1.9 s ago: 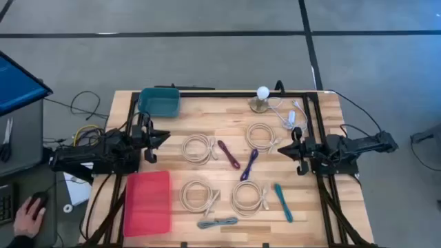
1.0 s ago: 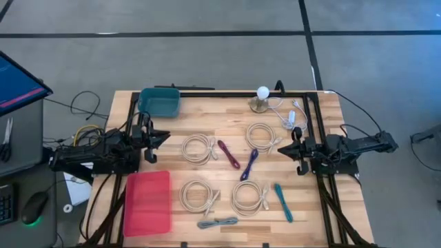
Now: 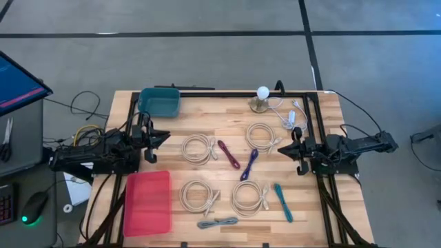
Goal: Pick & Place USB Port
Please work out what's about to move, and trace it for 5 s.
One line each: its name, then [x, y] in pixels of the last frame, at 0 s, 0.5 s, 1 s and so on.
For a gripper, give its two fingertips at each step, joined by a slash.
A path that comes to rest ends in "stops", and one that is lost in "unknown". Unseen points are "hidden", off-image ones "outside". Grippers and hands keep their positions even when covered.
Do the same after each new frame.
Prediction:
robot's left gripper: [170, 133]/[170, 135] [170, 133]/[170, 135] [170, 133]/[170, 135] [170, 132]/[170, 135] [168, 130]/[168, 132] [167, 125]/[167, 127] [183, 121]/[184, 123] [179, 118]/[180, 120] [179, 123]/[180, 125] stops
robot's right gripper: [278, 150]/[278, 150] [278, 150]/[278, 150] [278, 150]/[278, 150] [278, 146]/[278, 146] [281, 139]/[281, 139] [288, 132]/[288, 132] [286, 125]/[286, 125] [283, 122]/[283, 122] [278, 136]/[278, 136] [267, 140]/[267, 140] [260, 158]/[261, 153]

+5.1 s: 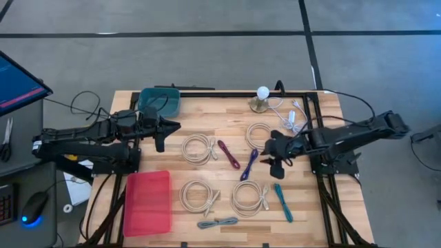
purple cable bundle: [249, 165] [249, 165] [249, 165] [249, 165] [247, 166] [240, 154] [231, 137] [210, 129] [194, 128] [191, 130] [189, 128]
maroon cable bundle: [229, 154] [229, 154] [229, 154] [229, 154] [228, 153] [225, 146] stops
robot's left gripper: [180, 124]/[181, 126] [180, 124]/[181, 126] [180, 124]/[181, 126] [180, 124]/[181, 126] [180, 124]/[181, 126] [180, 124]/[180, 126] [181, 125]/[181, 126] [187, 126]/[187, 132] [187, 126]/[187, 132] stops
robot's right gripper: [259, 162]/[259, 155] [254, 166]/[254, 159] [250, 163]/[250, 153] [252, 169]/[249, 159] [251, 165]/[250, 163] [247, 156]/[247, 155] [240, 141]/[240, 141] [216, 135]/[216, 135] [199, 136]/[199, 136] [198, 136]/[198, 136] [200, 136]/[200, 132]

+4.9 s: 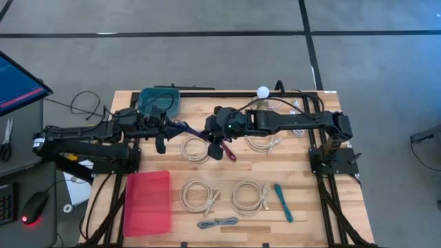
purple cable bundle: [190, 130] [183, 124] [158, 105] [159, 106] [159, 106] [160, 107] [161, 107] [160, 106] [161, 107] stops
robot's left gripper: [187, 128]/[187, 128] [174, 120]/[174, 120] [154, 104]/[154, 104] [153, 104]/[153, 104] [159, 103]/[159, 103] [160, 104]/[160, 104] [159, 104]/[162, 104] [158, 100]/[163, 101] [157, 96]/[162, 97] [157, 86]/[163, 88] [155, 105]/[160, 107]
robot's right gripper: [199, 137]/[199, 134] [211, 131]/[212, 127] [232, 123]/[233, 120] [251, 122]/[252, 119] [258, 126]/[260, 122] stops

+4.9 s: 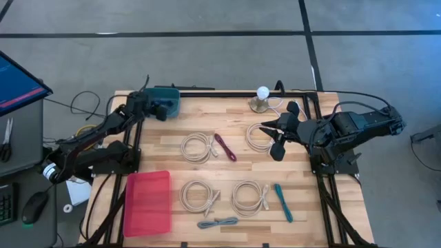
robot's left gripper: [155, 103]/[160, 105] [154, 118]/[159, 119] [159, 123]/[163, 125] [178, 121]/[179, 122] [187, 118]/[186, 120] [189, 121]/[189, 121] [177, 124]/[177, 124] stops
robot's right gripper: [260, 127]/[261, 124] [260, 127]/[261, 124] [260, 127]/[261, 124] [260, 127]/[261, 124] [261, 126]/[262, 123] [271, 129]/[273, 125] [281, 131]/[283, 128] [264, 149]/[266, 146] [253, 153]/[255, 150] [263, 150]/[264, 148] [261, 147]/[265, 139]

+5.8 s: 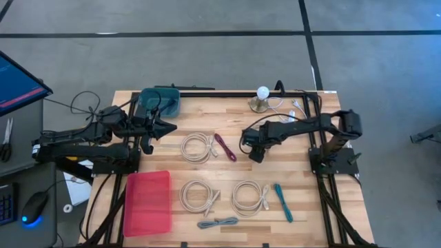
coiled beige cable: [262, 137] [262, 137] [263, 133] [260, 123] [252, 123] [237, 127] [225, 130] [216, 130] [208, 129] [209, 129] [213, 128]
robot's left gripper: [177, 127]/[177, 127] [177, 127]/[177, 127] [177, 127]/[177, 127] [177, 127]/[177, 127] [177, 127]/[177, 127] [186, 128]/[185, 131] [191, 127]/[189, 130] [193, 122]/[191, 122] stops
robot's right gripper: [256, 147]/[260, 140] [255, 150]/[257, 145] [255, 143]/[255, 142] [259, 131]/[259, 131] [257, 128]/[257, 128] [241, 133]/[241, 133] [225, 138]/[225, 138] [214, 140]/[214, 140] [214, 141]/[214, 141] [216, 140]/[216, 140] [220, 139]/[220, 139]

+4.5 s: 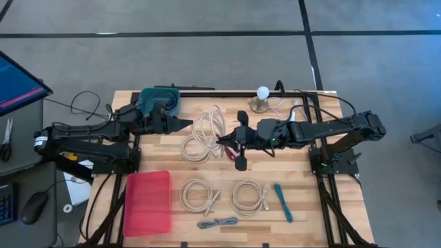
coiled beige cable: [209, 129] [213, 128] [212, 128] [206, 128] [203, 128] [204, 127] [198, 129] [185, 137] [170, 163] [156, 192] [152, 194]
robot's left gripper: [193, 122]/[191, 122] [193, 123]/[191, 123] [193, 122]/[191, 123] [193, 122]/[191, 123] [193, 122]/[191, 123] [192, 124]/[192, 124] [185, 124]/[185, 124] [170, 134]/[170, 134] [160, 159]/[160, 159] [150, 187]/[150, 188] [150, 187]/[150, 188]
robot's right gripper: [216, 140]/[216, 140] [220, 139]/[220, 139] [221, 136]/[221, 136] [214, 139]/[214, 139] [211, 139]/[211, 139] [211, 139]/[212, 136] [236, 130]/[237, 122] [259, 114]/[262, 108] [268, 108]/[271, 102] stops

